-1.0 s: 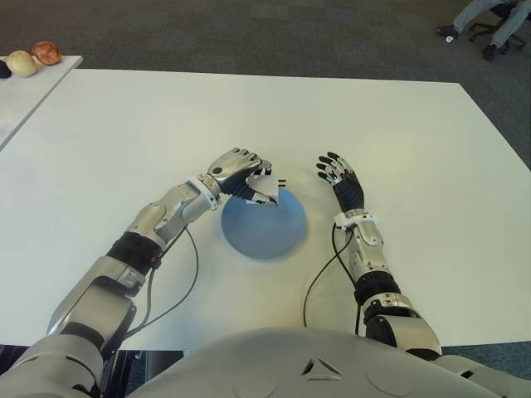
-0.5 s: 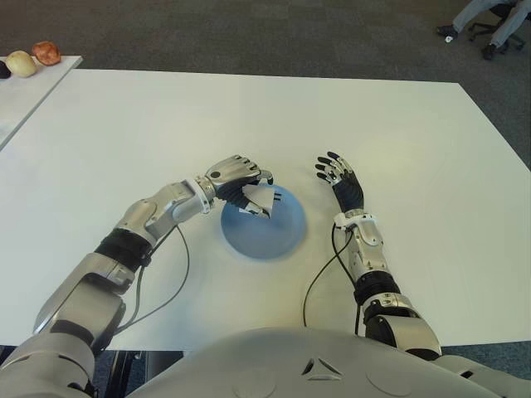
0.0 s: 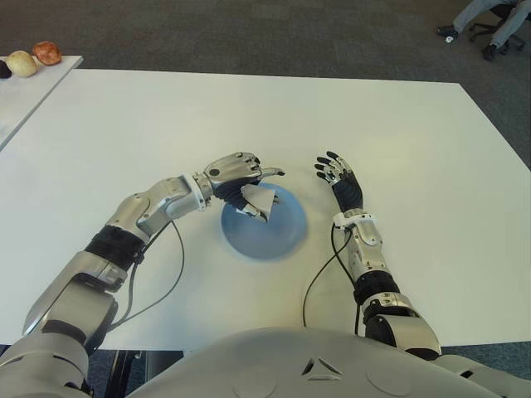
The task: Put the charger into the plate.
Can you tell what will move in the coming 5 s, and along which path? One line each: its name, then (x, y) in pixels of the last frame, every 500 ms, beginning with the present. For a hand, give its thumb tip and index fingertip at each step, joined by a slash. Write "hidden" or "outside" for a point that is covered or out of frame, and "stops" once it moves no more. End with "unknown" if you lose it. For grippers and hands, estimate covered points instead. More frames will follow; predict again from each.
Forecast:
white charger: (256, 201) (257, 195) (256, 193) (255, 192) (254, 192) (251, 201) (246, 221) stops
left robot hand: (266, 221)/(284, 173) (266, 216)/(283, 167) (265, 213)/(282, 164) (264, 211)/(281, 162) (263, 211)/(281, 161) (262, 216)/(280, 166) (266, 216)/(278, 171) (265, 208)/(272, 170) (262, 205)/(275, 160) (247, 170)/(253, 120) (222, 143)/(216, 89)

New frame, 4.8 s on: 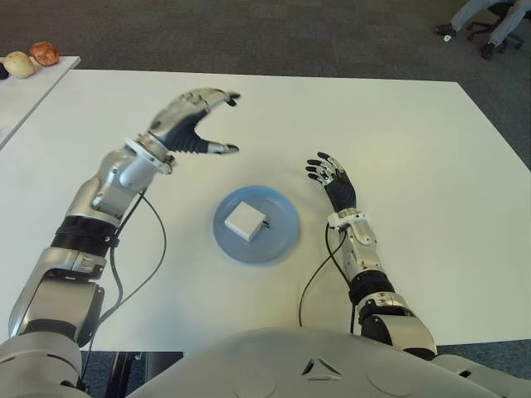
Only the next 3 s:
left robot hand: (238, 149)/(239, 96) (199, 133)/(181, 79) (172, 133)/(143, 86) (163, 158)/(133, 130) (170, 171)/(146, 153) (182, 182)/(161, 165) (193, 190)/(171, 169)
right robot hand: (321, 177)/(308, 175) (322, 177)/(309, 175) (322, 177)/(310, 174) (323, 176)/(311, 172) (324, 175)/(314, 170) (326, 175)/(318, 171) (328, 176)/(321, 172)

